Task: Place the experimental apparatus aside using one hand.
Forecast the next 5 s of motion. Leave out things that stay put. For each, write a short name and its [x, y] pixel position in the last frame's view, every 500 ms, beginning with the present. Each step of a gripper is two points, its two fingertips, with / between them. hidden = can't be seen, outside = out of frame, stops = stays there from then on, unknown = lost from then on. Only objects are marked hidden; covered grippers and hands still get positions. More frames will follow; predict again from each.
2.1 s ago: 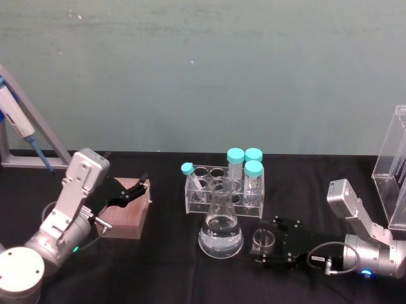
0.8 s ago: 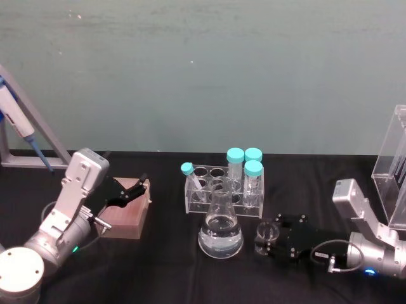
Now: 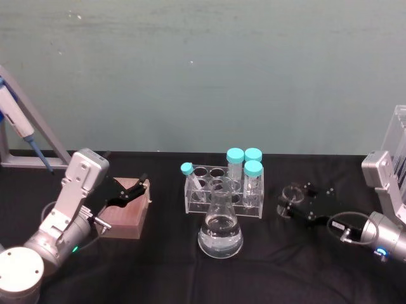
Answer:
small glass beaker: [291, 202] [307, 185] [320, 179] [333, 177] [343, 180] [351, 183] stops
robot's right gripper: [280, 203]/[291, 190] [297, 183]/[311, 173] [310, 175]/[326, 167] [323, 172]/[341, 165] [338, 173]/[356, 168] [344, 178]/[363, 173] [346, 180]/[365, 176] [346, 181]/[364, 177] stops

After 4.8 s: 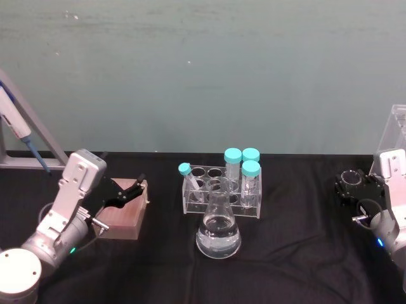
robot's right gripper: [343, 180]/[361, 176] [344, 180]/[361, 176] [340, 181]/[365, 175] [335, 183]/[371, 174] [334, 180]/[370, 171] [334, 168]/[371, 157] [328, 159]/[365, 144] [320, 164]/[356, 146] [311, 178]/[344, 157] [291, 194]/[320, 169] [275, 202]/[301, 174]

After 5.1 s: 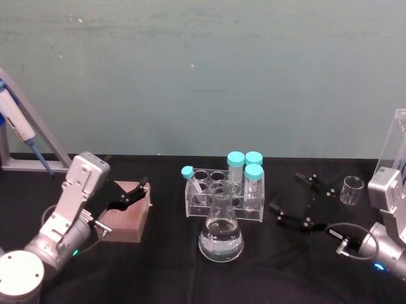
robot's right gripper: [272, 204]/[297, 175] [259, 209]/[282, 178] [250, 211]/[271, 179] [243, 213]/[262, 180] [237, 212]/[256, 179] [230, 211]/[249, 179] [227, 211]/[245, 178] [222, 213]/[239, 180] [218, 211]/[235, 179] [215, 211]/[232, 179] [209, 212]/[226, 180]

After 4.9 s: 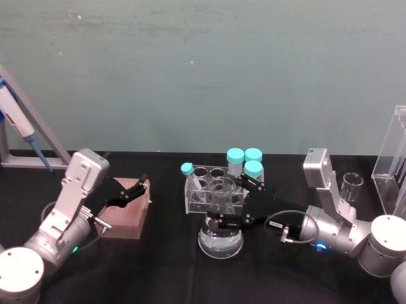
conical flask with clear liquid: [221, 223] [221, 223] [221, 223] [221, 223] [220, 223] [220, 222] [220, 222] [225, 217] [234, 213] [253, 212] [281, 213]
robot's right gripper: [210, 212]/[227, 180] [206, 211]/[223, 179] [205, 209]/[222, 177] [204, 209]/[222, 177] [205, 206]/[220, 179] [209, 200]/[217, 185] [209, 200]/[217, 186] [214, 196]/[222, 181] [223, 190]/[232, 175] [240, 187]/[249, 173] [270, 187]/[281, 174]

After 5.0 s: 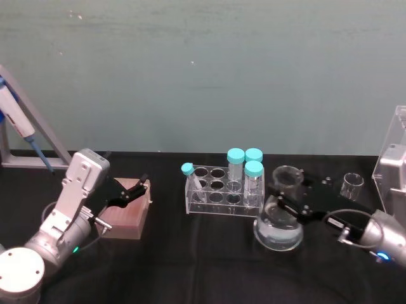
conical flask with clear liquid: [281, 213] [316, 211] [335, 207] [345, 203] [354, 202] [357, 204] stops
robot's right gripper: [270, 187]/[281, 174] [309, 184]/[322, 172] [326, 180]/[340, 169] [336, 174]/[350, 165] [346, 175]/[361, 166] [349, 173]/[364, 164] [347, 176]/[362, 167] [349, 177]/[363, 169] [349, 178]/[364, 170] [349, 178]/[364, 170] [343, 182]/[369, 169]

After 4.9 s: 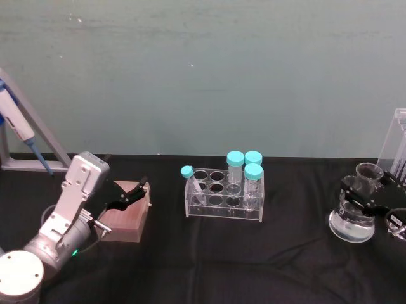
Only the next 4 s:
robot's right gripper: [345, 181]/[367, 169] [341, 183]/[373, 167] [344, 180]/[376, 164] [349, 175]/[383, 157] [344, 168]/[379, 145] [321, 188]/[352, 159] [331, 215]/[361, 185] [342, 236]/[372, 206] [342, 236]/[372, 206]

